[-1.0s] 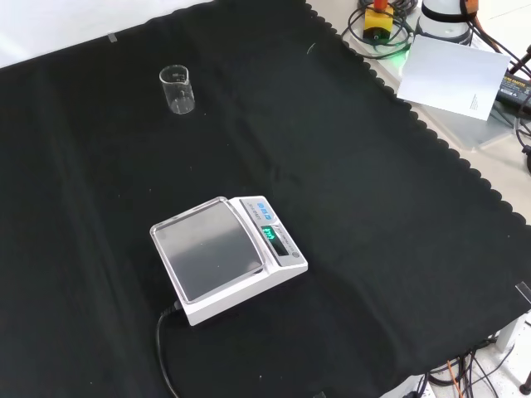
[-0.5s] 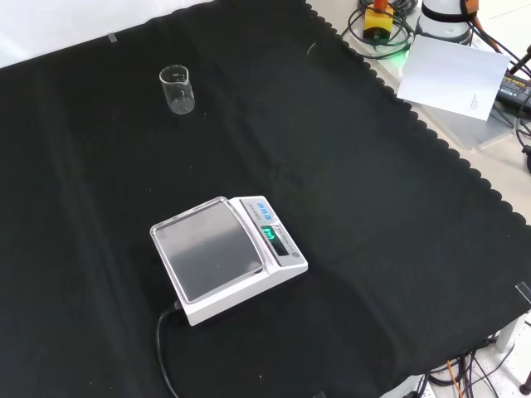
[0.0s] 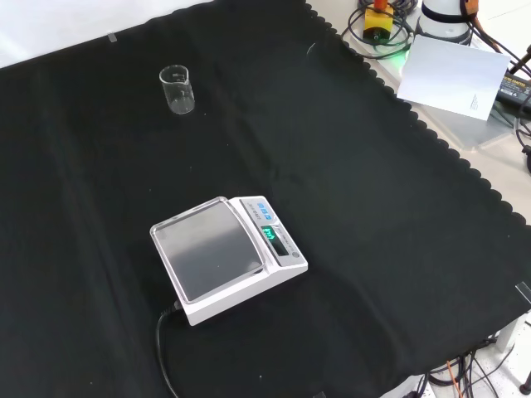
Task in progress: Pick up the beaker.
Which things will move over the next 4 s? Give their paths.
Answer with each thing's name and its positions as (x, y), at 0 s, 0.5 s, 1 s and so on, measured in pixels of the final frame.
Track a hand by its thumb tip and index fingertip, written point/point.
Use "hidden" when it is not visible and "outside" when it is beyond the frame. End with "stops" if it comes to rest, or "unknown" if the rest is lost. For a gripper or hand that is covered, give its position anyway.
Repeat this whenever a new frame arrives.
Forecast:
white robot hand: outside outside outside (161, 0)/(217, 17) (150, 32)/(206, 50) (137, 63)/(195, 81) (132, 76)/(189, 93) (132, 95)/(187, 108) (153, 99)/(192, 112)

